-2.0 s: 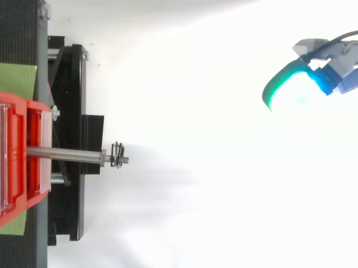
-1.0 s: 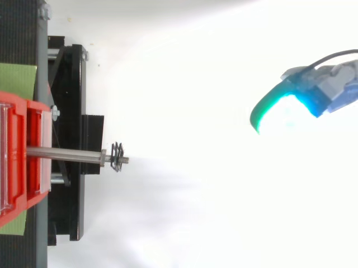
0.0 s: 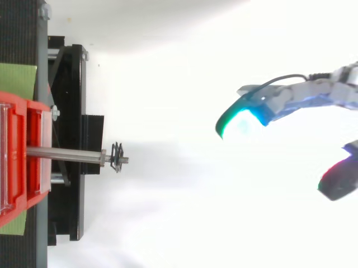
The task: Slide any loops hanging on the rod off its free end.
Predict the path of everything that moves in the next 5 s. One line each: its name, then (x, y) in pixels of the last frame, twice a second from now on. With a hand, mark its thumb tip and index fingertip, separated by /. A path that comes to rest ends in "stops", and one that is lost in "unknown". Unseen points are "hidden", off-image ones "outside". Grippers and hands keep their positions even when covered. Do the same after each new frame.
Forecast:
five-fingered robot hand: (315, 182)/(229, 142) (261, 175)/(194, 151) (217, 179)/(156, 159) (172, 183)/(119, 166) (149, 187)/(103, 166) (131, 185)/(82, 166) (138, 191)/(84, 173) (136, 188)/(80, 169) (137, 184)/(83, 167) (130, 188)/(85, 174) (128, 185)/(86, 173)

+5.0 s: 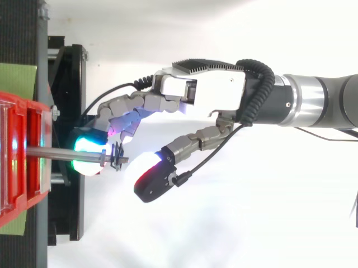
black rectangular loop: (119, 157) (119, 157) (119, 157) (120, 157) (120, 158) (120, 158) (122, 155) (135, 148) (183, 131) (196, 133) (208, 135)
black rectangular loop: (115, 157) (115, 157) (115, 157) (116, 157) (116, 157) (117, 156) (118, 153) (130, 148) (181, 129) (193, 130) (205, 131)
black rectangular loop: (117, 156) (117, 156) (117, 157) (118, 157) (118, 157) (119, 157) (120, 154) (133, 148) (182, 130) (195, 132) (207, 133)
five-fingered robot hand: (128, 185)/(86, 173) (130, 180)/(94, 169) (131, 177)/(101, 168) (131, 179)/(104, 170) (129, 175)/(111, 173) (128, 172)/(116, 175) (130, 169)/(118, 169) (142, 158)/(132, 157) (189, 150)/(176, 150) (204, 155)/(193, 152) (219, 160)/(210, 155)

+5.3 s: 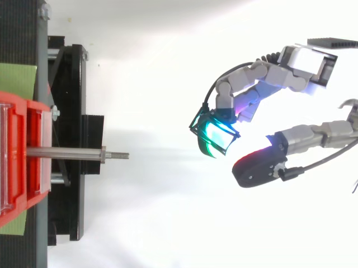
black rectangular loop: (216, 136) (217, 140) (216, 146) (202, 146) (191, 179) (187, 182) (187, 175) stops
black rectangular loop: (213, 131) (211, 131) (208, 130) (199, 128) (197, 127) (196, 129) (196, 134) (194, 139) (202, 131) (217, 113) (232, 95)
black rectangular loop: (215, 134) (215, 138) (215, 143) (211, 142) (221, 169) (210, 162) (202, 157) (202, 163) (209, 150) (221, 126) (234, 102)
five-fingered robot hand: (228, 162)/(220, 156) (226, 171)/(217, 159) (224, 179)/(214, 162) (216, 174)/(208, 164) (217, 180)/(206, 163) (215, 183)/(205, 166) (213, 187)/(204, 172) (213, 193)/(202, 177) (219, 180)/(210, 168) (230, 156)/(224, 149) (240, 131)/(238, 131)

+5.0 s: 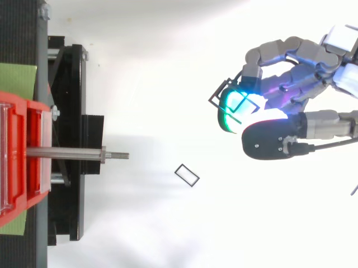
black rectangular loop: (232, 95) (231, 97) (238, 133) (237, 125) (233, 106) (234, 99) (238, 95) (215, 102) (157, 130) (135, 119) (135, 119)
black rectangular loop: (234, 102) (234, 103) (237, 146) (237, 137) (236, 113) (241, 99) (255, 86) (255, 103) (232, 165) (223, 175) (223, 179)
five-fingered robot hand: (240, 131)/(238, 131) (239, 134)/(237, 134) (244, 170)/(246, 161) (243, 163)/(244, 155) (240, 145)/(239, 140) (248, 131)/(239, 136) (266, 114)/(246, 135) (266, 131)/(246, 152) (241, 192)/(235, 193) (232, 200)/(228, 190) (231, 196)/(229, 179)

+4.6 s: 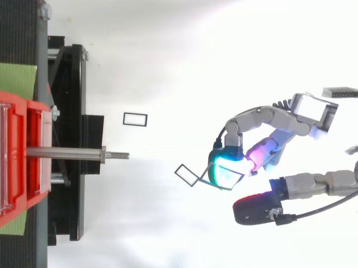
black rectangular loop: (222, 176) (223, 179) (223, 179) (223, 180) (223, 180) (223, 181) (223, 182) (223, 183) (224, 188) stops
five-fingered robot hand: (230, 200)/(227, 188) (232, 195)/(230, 177) (232, 195)/(230, 177) (232, 194)/(230, 177) (232, 195)/(230, 178) (232, 196)/(230, 178) (232, 197)/(230, 179) stops

